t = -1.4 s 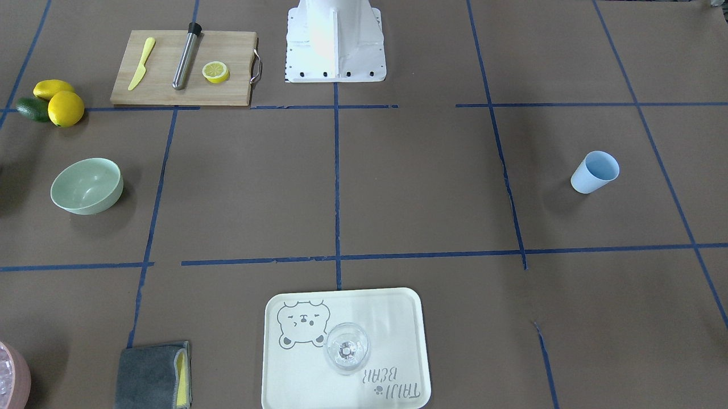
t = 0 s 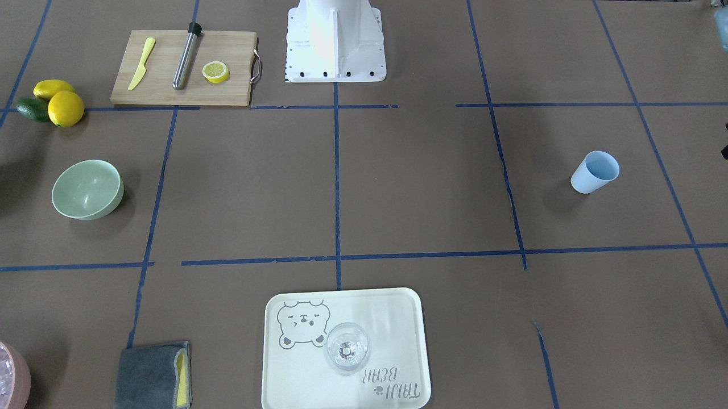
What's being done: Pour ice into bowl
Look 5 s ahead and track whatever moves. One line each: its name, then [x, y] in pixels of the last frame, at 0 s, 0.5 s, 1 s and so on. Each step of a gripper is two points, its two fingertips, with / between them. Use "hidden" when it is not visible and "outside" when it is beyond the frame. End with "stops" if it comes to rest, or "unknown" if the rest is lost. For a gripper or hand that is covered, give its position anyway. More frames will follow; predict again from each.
light green bowl: [88, 190] [88, 190] [88, 190] [88, 190] [88, 190] [88, 190] [93, 184] [100, 175] [144, 166] [189, 158] [266, 147]
robot's left gripper: outside [708, 134]/[662, 125] [675, 119]/[635, 112] [676, 120]/[636, 116] [678, 122]/[637, 118] [677, 123]/[635, 119] [676, 124]/[635, 120] [673, 127]/[631, 123] [657, 127]/[616, 125] [628, 128]/[592, 128] [620, 137]/[586, 139]
robot's right gripper: outside outside outside [52, 183]/[10, 184] [76, 185]/[35, 185] [79, 185]/[41, 185] [68, 187]/[60, 187] [77, 179]/[75, 179] [105, 166]/[103, 166] [159, 161]/[157, 161] [245, 149]/[243, 149]

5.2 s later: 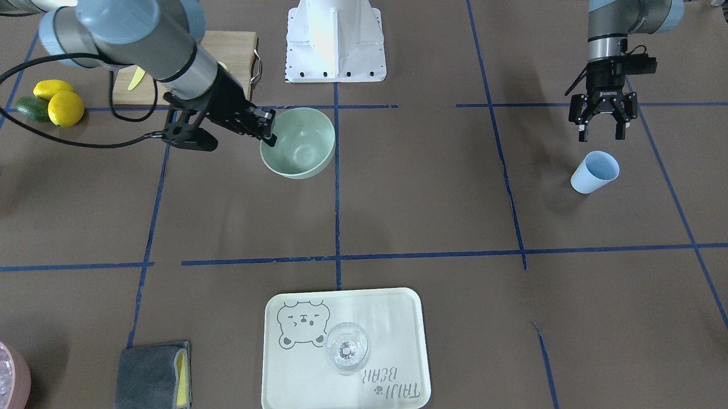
light green bowl: [297, 143] [342, 151] [386, 159] [423, 168] [428, 177] [432, 184] stops
light blue cup: [595, 172] [595, 172] [595, 172] [595, 172] [595, 172] [595, 172] [595, 172] [596, 172] [597, 172] [597, 173] [571, 173]
robot's left gripper: [619, 141]/[584, 142] [613, 152]/[578, 154] [609, 158]/[574, 161] [607, 163]/[571, 166] [607, 163]/[571, 166] [606, 163]/[571, 167] [606, 166]/[571, 169] [610, 169]/[576, 173] [615, 173]/[579, 178] [611, 179]/[582, 183] [601, 178]/[572, 180]
robot's right gripper: [275, 143]/[273, 143] [338, 146]/[336, 145] [378, 159]/[375, 159] [397, 163]/[395, 162] [403, 170]/[401, 170] [413, 178]/[396, 175] [430, 172]/[392, 167] [431, 165]/[392, 160] [409, 157]/[370, 151] [386, 161]/[346, 155] [363, 164]/[323, 157]

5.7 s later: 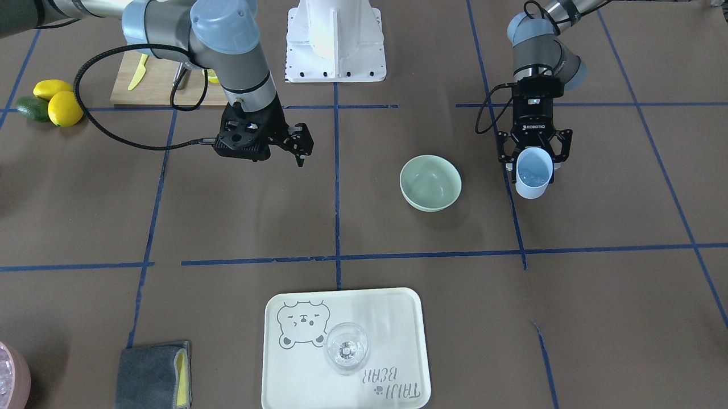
light blue cup: [533, 173] [514, 176] [497, 178] [485, 177] [487, 172] [490, 167] [490, 166] [490, 166] [487, 162] [483, 158] [479, 155]
clear ice cubes: hidden [503, 184] hidden hidden hidden [435, 181] [430, 186] [425, 191] stops
robot's left gripper: [550, 182]/[517, 182] [533, 184]/[502, 186] [511, 185]/[484, 189] [498, 180]/[478, 188] [493, 167]/[486, 179] [491, 163]/[492, 175] [491, 165]/[494, 176] [491, 163]/[493, 175] [496, 158]/[490, 173] [506, 158]/[488, 173] [495, 157]/[469, 166]
robot's right gripper: [300, 164]/[258, 160] [282, 168]/[241, 164] stops

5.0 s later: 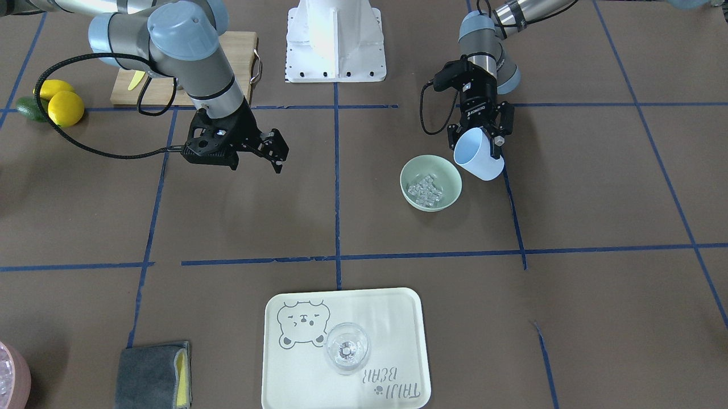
light blue cup: [479, 155] [478, 153] [477, 152] [507, 148] [570, 141] [602, 141] [601, 148] [592, 156] [587, 161] stops
robot's left gripper: [494, 157]/[468, 166] [487, 159]/[456, 161] [483, 159]/[452, 155] [509, 162]/[478, 158] [590, 152]/[559, 149] [619, 150]/[589, 146] [608, 161]/[580, 157] [597, 169]/[570, 167] [597, 172]/[570, 169] [607, 172]/[570, 167] [604, 171]/[567, 165]
robot's right gripper: [278, 171]/[237, 168] [278, 170]/[238, 168] [278, 170]/[238, 168] [279, 169]/[239, 166] [282, 166]/[242, 164] [285, 164]/[245, 162] [305, 155]/[266, 153] [321, 148]/[281, 147] [339, 149]/[300, 147] [347, 149]/[307, 147] [354, 153]/[314, 151]

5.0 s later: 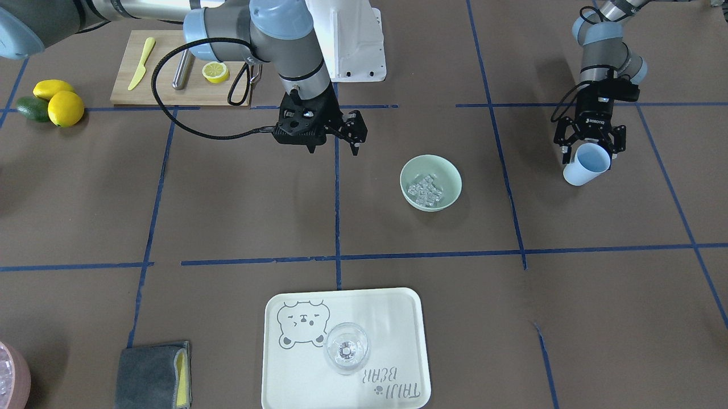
light green bowl: [430, 184] [430, 184] [430, 184] [430, 184] [430, 184] [430, 184] [430, 184] [433, 181] [431, 171] [375, 163] [302, 169]
clear ice cubes: [425, 191] [425, 191] [425, 191] [425, 191] [425, 191] [425, 191] [425, 191] [428, 188] [426, 178] [375, 170] [306, 175]
robot's left gripper: [604, 170]/[567, 164] [609, 169]/[571, 163] [620, 164]/[581, 158] [640, 165]/[597, 159] [669, 170]/[620, 165] [714, 174]/[658, 173] [720, 173]/[664, 172] [709, 169]/[657, 165] [714, 167]/[663, 162] outside/[693, 172] outside/[719, 168]
robot's right gripper: [354, 153]/[315, 151] [362, 160]/[323, 159] [370, 162]/[331, 160] [392, 167]/[353, 165] [414, 178]/[375, 177] [419, 184]/[381, 182] [416, 183]/[386, 182] [405, 184]/[403, 184] [408, 176]/[406, 176] [348, 168]/[345, 168] [274, 170]/[272, 170]

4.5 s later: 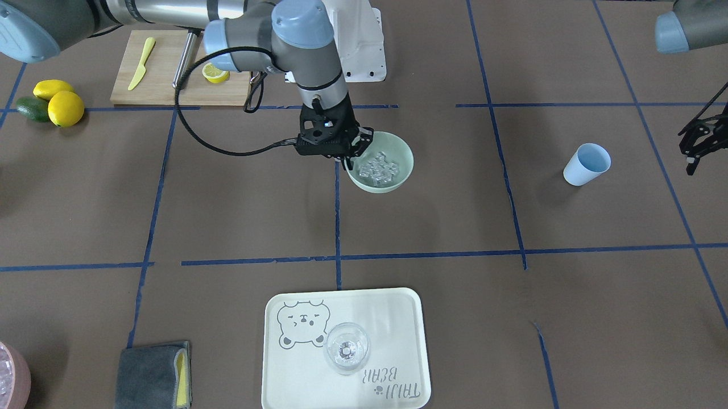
light green bowl: [379, 162] [306, 169] [234, 174] [165, 179] [96, 184] [77, 186] [71, 186] stops
clear ice cubes: [378, 169] [309, 175] [242, 180] [176, 184] [110, 189] [92, 190] [86, 190] stops
robot's left gripper: outside/[692, 172] outside/[717, 169] outside outside outside outside outside outside outside stops
robot's right gripper: [351, 168]/[349, 168] [278, 170]/[275, 170] [203, 185]/[200, 186] [114, 197]/[112, 197] [64, 195]/[62, 195] [46, 188]/[43, 188] [48, 188]/[24, 189] outside outside outside outside

